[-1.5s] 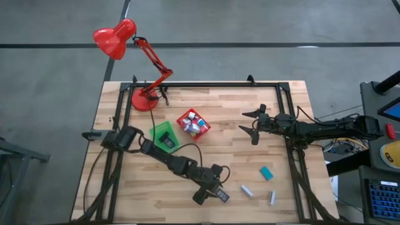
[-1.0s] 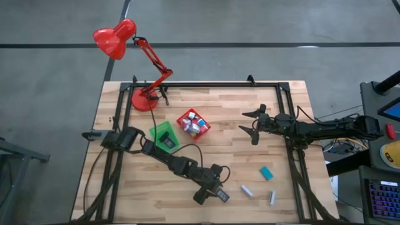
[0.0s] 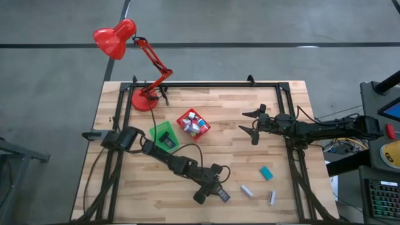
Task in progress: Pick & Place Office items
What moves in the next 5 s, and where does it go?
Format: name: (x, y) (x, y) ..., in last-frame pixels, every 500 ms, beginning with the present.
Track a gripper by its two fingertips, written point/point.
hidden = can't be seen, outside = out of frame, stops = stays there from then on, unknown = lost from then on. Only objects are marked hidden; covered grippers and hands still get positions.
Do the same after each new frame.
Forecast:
small black box with label: (223, 195) (223, 186) (223, 177) (213, 163) (190, 142) (170, 133) (158, 130) (159, 133) (160, 134) (161, 134) hidden
robot's left gripper: (221, 188)/(218, 194) (221, 187)/(218, 194) (223, 180)/(220, 187) (216, 157)/(215, 165) (191, 138)/(193, 145) (161, 126)/(165, 131) (152, 130)/(157, 134) (152, 132)/(157, 136) (154, 132)/(160, 136) (153, 131)/(160, 137) (174, 128)/(178, 138)

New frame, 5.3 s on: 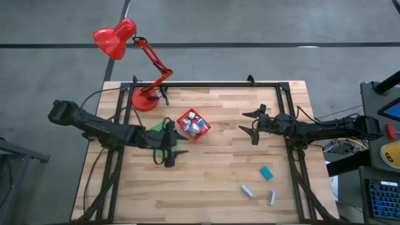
robot's left gripper: (188, 139)/(188, 150) (195, 148)/(193, 159) (171, 141)/(169, 153) stops
robot's right gripper: (238, 126)/(242, 114) (238, 126)/(241, 115) (238, 126)/(242, 114) (238, 126)/(242, 114) (238, 126)/(241, 114) (238, 125)/(241, 116) (238, 123)/(241, 114) (236, 137)/(241, 126) (246, 171)/(255, 160) (241, 192)/(248, 180) (244, 192)/(252, 182)

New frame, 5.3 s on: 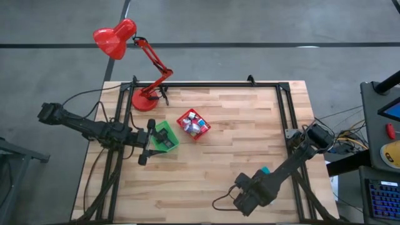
small white box: hidden hidden hidden hidden hidden (201, 158) (191, 153) (184, 142) (171, 137) (169, 140) (169, 141)
robot's right gripper: (243, 196)/(250, 186) (244, 195)/(251, 186) (247, 191)/(250, 187) (244, 188)/(245, 186) (231, 170)/(232, 168) (208, 158)/(209, 156) (192, 156)/(192, 153) (185, 144)/(185, 142) (172, 139)/(171, 137) stops

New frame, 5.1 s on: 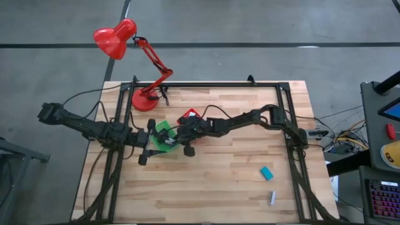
robot's right gripper: (172, 142)/(172, 140) (173, 142)/(172, 139) (173, 142)/(173, 138) (178, 142)/(178, 137) (215, 152)/(215, 146) (245, 162)/(248, 157) (262, 172)/(267, 168) (264, 175)/(272, 170) (264, 177)/(272, 170) (262, 177)/(270, 171) (263, 177)/(268, 172)

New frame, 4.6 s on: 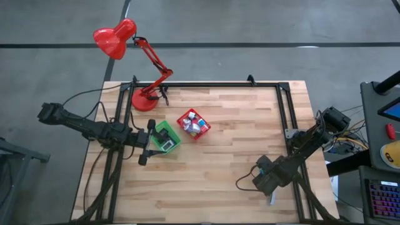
teal box: (266, 173) (266, 173) (256, 168) (246, 162) (227, 155) (211, 153) (196, 144) (186, 138) (172, 136) (168, 140) (169, 142)
robot's right gripper: (262, 177)/(270, 171) (264, 177)/(268, 173) (263, 177)/(268, 173) (247, 165)/(251, 161) (224, 159)/(227, 153) (210, 158)/(211, 152) (195, 149)/(196, 142) (186, 143)/(187, 136) (171, 140)/(172, 134) (167, 143)/(167, 137) (169, 144)/(169, 138)

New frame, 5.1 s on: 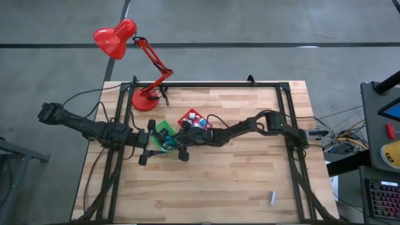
robot's right gripper: (169, 145)/(170, 138) (170, 145)/(170, 138) (169, 146)/(170, 137) (167, 145)/(168, 136) (178, 148)/(179, 139) (207, 155)/(209, 146) (225, 163)/(229, 155) (228, 165)/(233, 157) (227, 164)/(233, 157) (240, 177)/(247, 171) (258, 197)/(267, 194)

